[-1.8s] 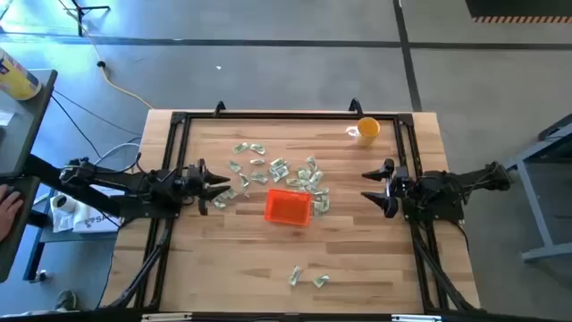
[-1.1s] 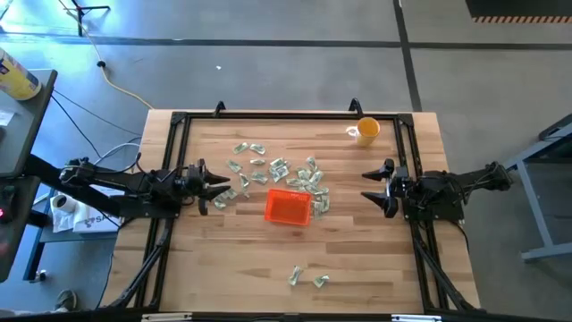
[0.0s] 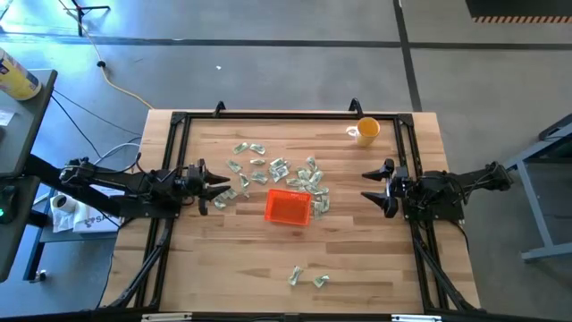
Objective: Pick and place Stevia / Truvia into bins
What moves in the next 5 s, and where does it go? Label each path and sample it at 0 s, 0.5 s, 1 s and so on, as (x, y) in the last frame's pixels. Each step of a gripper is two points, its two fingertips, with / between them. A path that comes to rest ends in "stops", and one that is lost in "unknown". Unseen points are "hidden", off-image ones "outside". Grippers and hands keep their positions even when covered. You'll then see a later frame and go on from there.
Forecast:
robot's left gripper: (230, 180)/(231, 188) (230, 180)/(231, 188) (230, 180)/(231, 188) (230, 179)/(231, 186) (225, 168)/(224, 170) (226, 175)/(222, 175) (227, 198)/(224, 199) (227, 207)/(224, 210) stops
robot's right gripper: (361, 192)/(361, 176) (361, 192)/(361, 176) (361, 192)/(361, 176) (360, 186)/(363, 170) (386, 146)/(380, 145) (365, 167)/(358, 161) (326, 228)/(334, 216) (340, 290)/(333, 268) (325, 290)/(320, 270) (328, 282)/(324, 268) (322, 266)/(322, 265)

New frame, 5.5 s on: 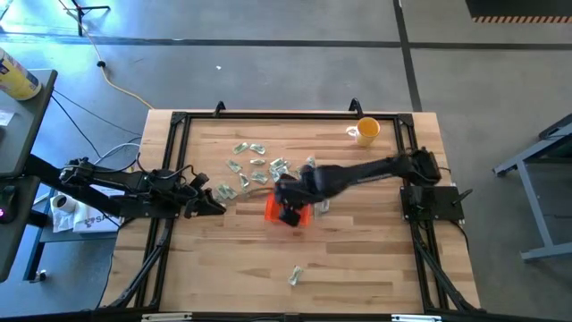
green and white sweetener packet 2: (295, 276) (295, 276) hidden hidden hidden hidden (284, 216) stops
robot's left gripper: (226, 211)/(224, 214) (224, 214)/(223, 216) (224, 214)/(223, 217) (224, 216)/(222, 218) (225, 213)/(223, 216) (227, 205)/(227, 207) (210, 186)/(213, 192) (202, 201)/(209, 205) (210, 197)/(218, 199) (217, 193)/(224, 195) (227, 191)/(227, 191)
robot's right gripper: (290, 201)/(291, 200) (294, 244)/(297, 229) (297, 282)/(293, 266) (299, 272)/(297, 260) (278, 225)/(279, 224) (289, 211)/(292, 199) (310, 235)/(310, 215) (314, 244)/(318, 225) (317, 245)/(325, 228) (322, 248)/(331, 232) (330, 263)/(341, 247)

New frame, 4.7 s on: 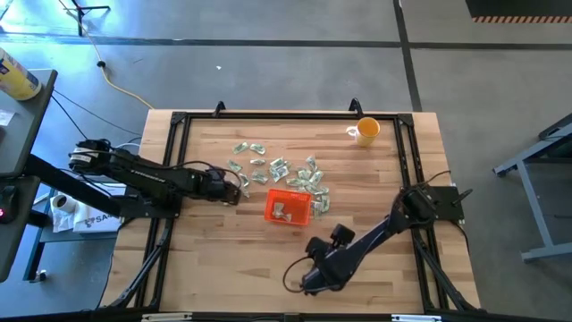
green and white sweetener packet 6: (324, 204) (324, 204) (324, 204) (324, 204) (324, 204) (324, 204) (324, 204) (327, 205) (340, 208) (347, 210) hidden
green and white sweetener packet 7: (317, 208) (317, 208) (317, 208) (317, 208) (317, 208) (317, 208) (317, 208) (321, 208) (332, 211) (335, 212) hidden
robot's left gripper: (225, 190)/(230, 192) (227, 196)/(227, 196) (225, 197)/(237, 198) (228, 196)/(234, 198) (256, 183)/(256, 183) (274, 210)/(279, 216) (233, 178)/(242, 185) (214, 172)/(222, 176) stops
robot's right gripper: (325, 254)/(334, 238) (334, 266)/(346, 250) (338, 268)/(350, 253) (339, 267)/(350, 252) (333, 247)/(345, 232) (347, 225)/(360, 211) (335, 213)/(349, 203) (321, 202)/(336, 198) (332, 201)/(340, 198) (338, 209)/(345, 200) (345, 218)/(351, 205)

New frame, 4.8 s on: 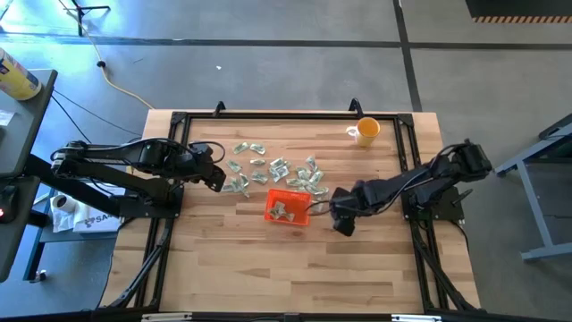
green and white sweetener packet 4: (229, 188) (229, 188) (229, 188) (229, 188) (229, 188) hidden hidden hidden hidden hidden (283, 207)
robot's left gripper: (213, 170)/(221, 174) (213, 170)/(221, 174) (211, 171)/(218, 175) (200, 175)/(208, 179) (220, 189)/(226, 196) (224, 180)/(231, 192) (223, 186)/(225, 190) (232, 176)/(233, 176) (278, 198)/(279, 201) (262, 191)/(268, 201) (241, 183)/(248, 192)
robot's right gripper: (342, 218)/(349, 204) (347, 217)/(352, 209) (311, 195)/(311, 195) (288, 212)/(293, 203) (314, 207)/(323, 191) (314, 211)/(321, 195) (316, 213)/(323, 196) (333, 199)/(346, 184) (336, 207)/(348, 191) (333, 219)/(348, 213) (333, 216)/(341, 212)

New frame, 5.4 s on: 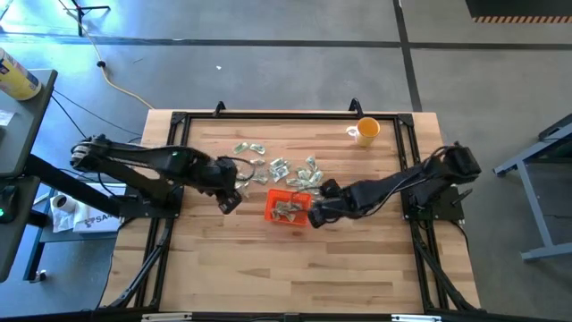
green and white sweetener packet 8: hidden (316, 207) hidden hidden hidden hidden hidden hidden (324, 215) stops
robot's left gripper: (228, 186)/(234, 193) (220, 185)/(227, 192) (221, 187)/(227, 194) (220, 187)/(227, 194) (220, 186)/(227, 192) (220, 181)/(227, 187) (220, 181)/(227, 187) (220, 181)/(227, 187) (220, 181)/(227, 187) (220, 181)/(227, 187) (214, 181)/(221, 188)
robot's right gripper: (324, 206)/(324, 205) (297, 203)/(304, 194) (316, 224)/(322, 207) (315, 212)/(320, 198) (319, 210)/(321, 204) (342, 200)/(342, 199) (338, 210)/(343, 201) (343, 218)/(341, 200) (341, 217)/(336, 202) (354, 207)/(354, 206) (295, 205)/(297, 201)

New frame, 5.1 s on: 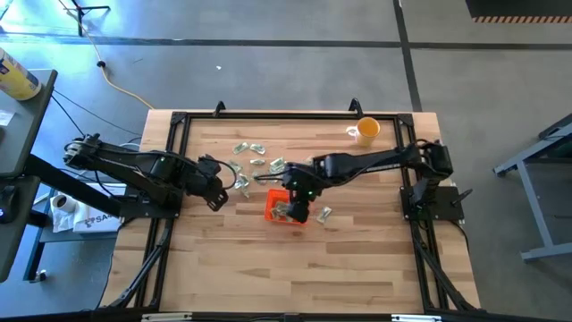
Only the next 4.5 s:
green and white sweetener packet 5: (239, 184) hidden (239, 184) hidden hidden hidden hidden (284, 209) stops
robot's left gripper: (212, 181)/(219, 188) (235, 180)/(240, 186) (236, 174)/(240, 182) (235, 177)/(237, 186) (235, 178)/(239, 189) (238, 178)/(240, 190) (235, 179)/(235, 179) (278, 191)/(278, 192) (273, 198)/(278, 210) (227, 178)/(233, 186)
robot's right gripper: (292, 206)/(295, 199) (325, 196)/(332, 179) (332, 208)/(334, 190) (332, 220)/(334, 202) (331, 219)/(333, 201) (331, 218)/(332, 200) (331, 217)/(333, 199) (341, 210)/(345, 192) (327, 219)/(323, 201) (327, 224)/(321, 212)

